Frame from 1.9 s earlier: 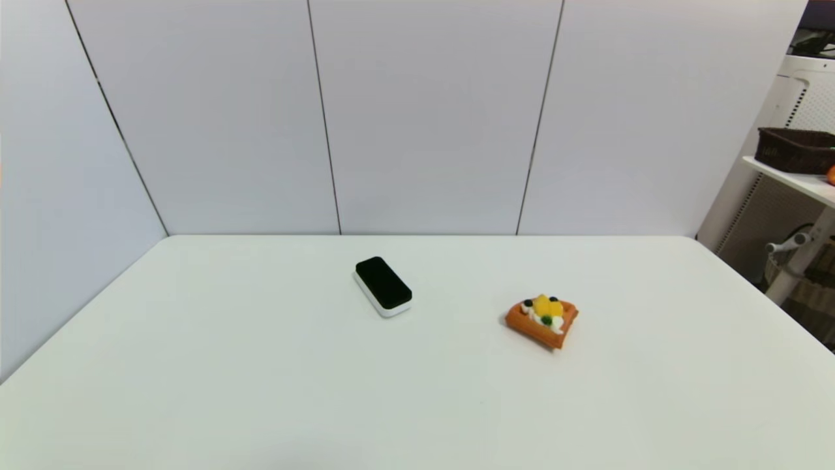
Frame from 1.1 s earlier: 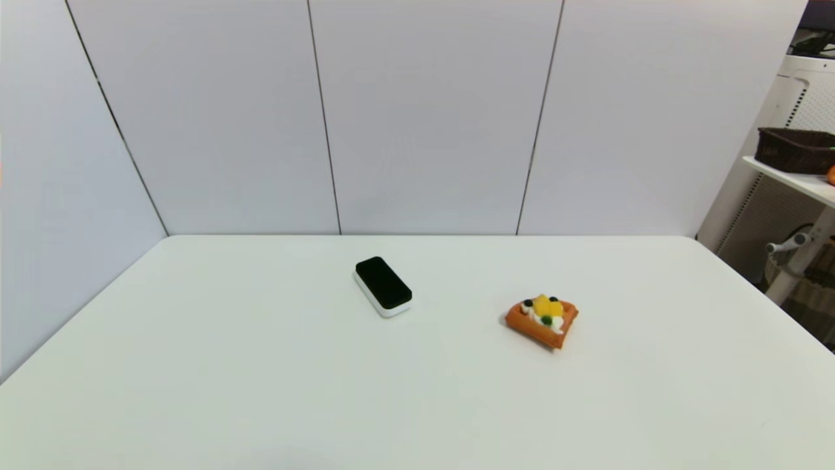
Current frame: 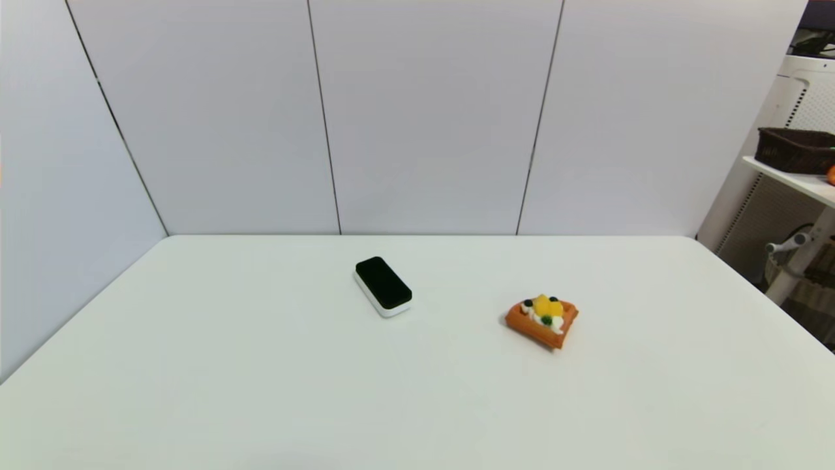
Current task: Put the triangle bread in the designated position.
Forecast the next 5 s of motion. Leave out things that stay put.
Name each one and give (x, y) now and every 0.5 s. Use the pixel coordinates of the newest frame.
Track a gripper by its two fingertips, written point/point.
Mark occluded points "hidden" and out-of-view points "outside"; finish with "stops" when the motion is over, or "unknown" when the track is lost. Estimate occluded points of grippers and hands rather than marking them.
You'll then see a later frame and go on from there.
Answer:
robot's left gripper: outside outside outside (115, 344)/(170, 424) (315, 299)/(354, 375) (452, 273)/(499, 340) (520, 248)/(574, 309) (543, 266)/(601, 321) (540, 291)/(595, 343) (535, 292)/(588, 341) (534, 293)/(586, 341)

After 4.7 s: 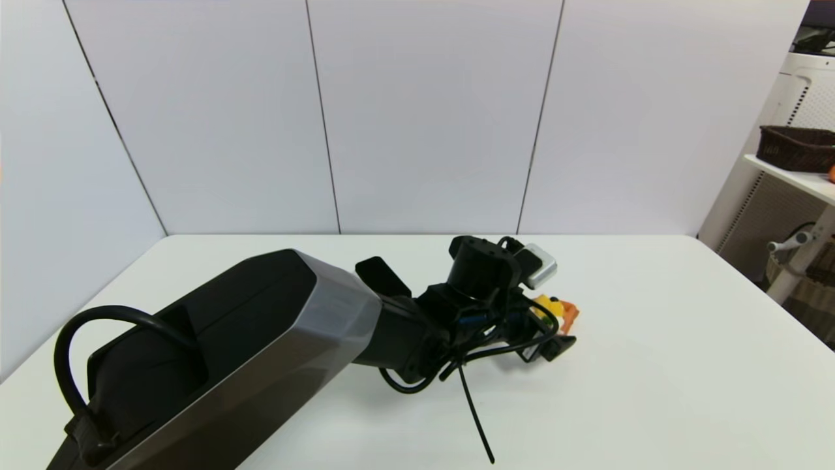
toy triangle bread with toppings: (543, 320) (543, 320) (543, 320) (546, 320) (550, 309) (527, 284) (447, 249) (361, 243) (305, 259) (290, 274) (291, 285)
robot's left gripper: (533, 293)/(585, 342) (535, 293)/(587, 342) (533, 301)/(584, 349) (536, 306)/(578, 347) (542, 305)/(573, 334) (524, 277)/(555, 303) (450, 249)/(477, 269) (353, 237)/(379, 251) (299, 264)/(328, 270) (280, 281)/(312, 282) (288, 295)/(320, 296)

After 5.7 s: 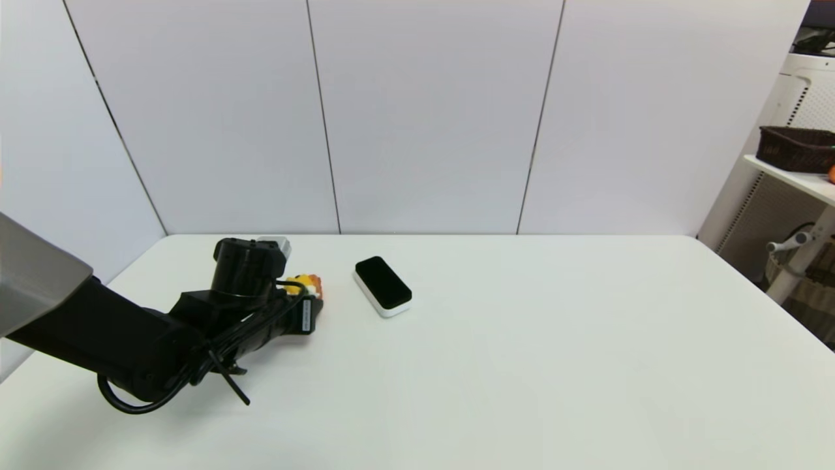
robot's left gripper: (290, 302)/(323, 304) (283, 298)/(331, 301) (274, 290)/(329, 292) (250, 253)/(313, 255) (162, 203)/(247, 214) (43, 212)/(133, 253) outside/(27, 384) outside outside stops

